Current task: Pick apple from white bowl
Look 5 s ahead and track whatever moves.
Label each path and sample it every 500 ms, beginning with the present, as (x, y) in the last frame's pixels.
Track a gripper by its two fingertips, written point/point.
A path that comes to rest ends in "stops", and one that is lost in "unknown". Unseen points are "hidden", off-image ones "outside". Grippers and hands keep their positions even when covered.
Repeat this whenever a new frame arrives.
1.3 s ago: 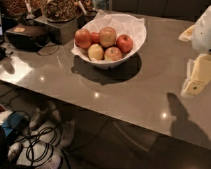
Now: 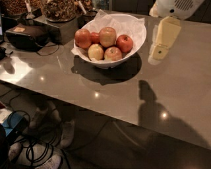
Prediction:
robot gripper: (153, 62)/(151, 14) (145, 56)/(145, 10) (126, 42)/(130, 2) (121, 39)/(126, 1) (117, 35)/(123, 0) (109, 35)/(116, 3) (105, 36)/(112, 7) (103, 37)/(111, 11) (101, 39)/(109, 14) (102, 43)/(109, 19) (102, 46)/(110, 22)

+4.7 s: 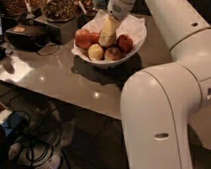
red-yellow apple: (107, 37) (107, 37) (107, 37) (107, 37) (107, 37) (107, 36) (107, 35) (107, 34) (107, 34) (105, 29) (101, 25)
robot gripper: (102, 44)/(109, 20) (103, 47)/(110, 23) (103, 49)/(110, 26) (104, 50)/(110, 28) (105, 49)/(109, 31) (106, 48)/(108, 33) (105, 47)/(108, 31) (106, 47)/(108, 30) (106, 47)/(108, 30) (104, 43)/(106, 25) (101, 41)/(103, 21)

